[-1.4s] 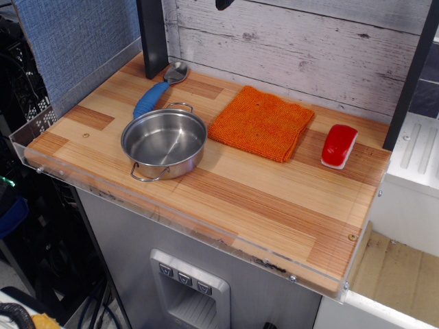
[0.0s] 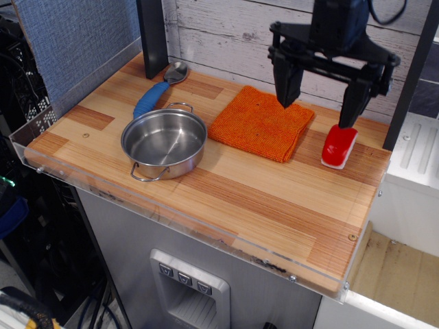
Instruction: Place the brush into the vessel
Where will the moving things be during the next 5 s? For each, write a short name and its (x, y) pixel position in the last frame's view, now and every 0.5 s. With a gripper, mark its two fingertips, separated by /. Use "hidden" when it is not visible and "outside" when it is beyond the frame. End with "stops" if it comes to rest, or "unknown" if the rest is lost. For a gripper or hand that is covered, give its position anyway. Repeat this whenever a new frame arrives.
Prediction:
red and white toy sushi: (339, 146) (339, 146) (339, 146) (346, 135) (359, 116) (309, 92) (209, 105) (152, 100) (139, 124) (157, 147) (167, 155)
black robot gripper: (285, 106)/(345, 127) (295, 123)/(350, 143) (305, 139)/(355, 158) (319, 136)/(366, 152) (336, 121)/(379, 134) (289, 101)/(331, 112) (193, 114)/(228, 125) (139, 107)/(170, 119) (126, 128)/(156, 141) (140, 145)/(171, 160) (148, 130)/(187, 147)

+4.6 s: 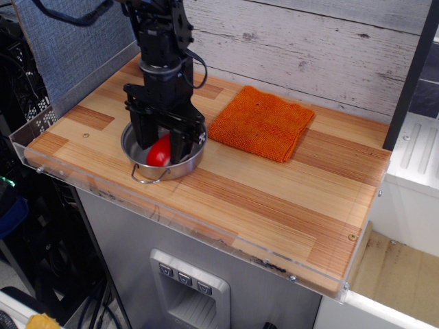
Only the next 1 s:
black robot gripper: (145, 147)/(176, 163) (149, 126)/(190, 143) (136, 78)/(185, 95)

